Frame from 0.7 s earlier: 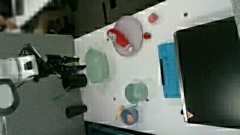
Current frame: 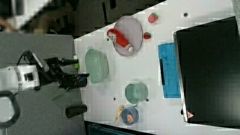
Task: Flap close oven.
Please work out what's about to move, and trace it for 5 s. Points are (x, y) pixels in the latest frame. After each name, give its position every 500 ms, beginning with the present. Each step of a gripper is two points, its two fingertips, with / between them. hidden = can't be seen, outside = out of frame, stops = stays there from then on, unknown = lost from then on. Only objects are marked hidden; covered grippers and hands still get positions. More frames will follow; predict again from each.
blue oven door with black handle: (170, 70) (170, 70) (170, 70) (170, 70) (170, 70) (170, 70) (170, 70) (169, 71) (171, 71) (174, 72) (175, 72)
black robot gripper: (78, 61)/(90, 75) (104, 60)/(112, 67) (130, 59)/(134, 60) (156, 57)/(156, 53) (159, 57)/(163, 52) (160, 56)/(167, 51) (160, 53)/(167, 51) (161, 51)/(168, 50) (165, 49)/(171, 48) (171, 49)/(175, 47) (171, 56)/(175, 54)

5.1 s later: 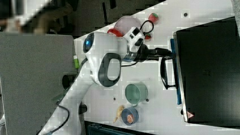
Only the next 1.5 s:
black robot gripper: (171, 58)/(175, 55) (134, 62)/(141, 65) (98, 66)/(107, 74) (62, 70)/(73, 84)

